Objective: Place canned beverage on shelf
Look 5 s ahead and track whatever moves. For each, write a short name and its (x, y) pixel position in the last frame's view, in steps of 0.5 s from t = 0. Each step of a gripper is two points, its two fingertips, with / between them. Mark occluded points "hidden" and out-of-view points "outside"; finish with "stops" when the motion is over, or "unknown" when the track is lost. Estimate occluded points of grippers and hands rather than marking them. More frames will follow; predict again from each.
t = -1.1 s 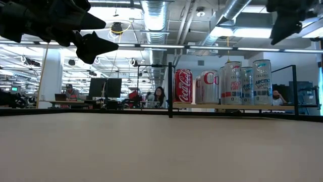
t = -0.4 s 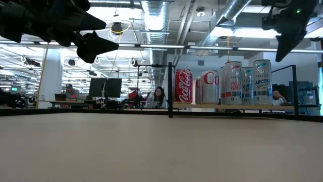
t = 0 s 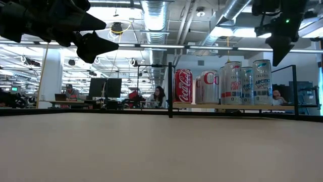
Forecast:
robot's left gripper: (118, 45)/(106, 26) (118, 46)/(106, 28) (117, 49)/(106, 30) (120, 23)/(114, 9) (102, 35)/(95, 20) (93, 46)/(87, 32) (89, 47)/(81, 32) (87, 57)/(79, 43) stops
robot's right gripper: (276, 66)/(276, 66) (270, 70)/(270, 70) (277, 70)/(277, 69) (236, 29)/(236, 30) (219, 36)/(219, 36) (225, 54)/(225, 55) (230, 53)/(230, 54) (229, 59)/(229, 59) (233, 79)/(233, 79) (243, 100)/(243, 101) (244, 101)/(244, 102)

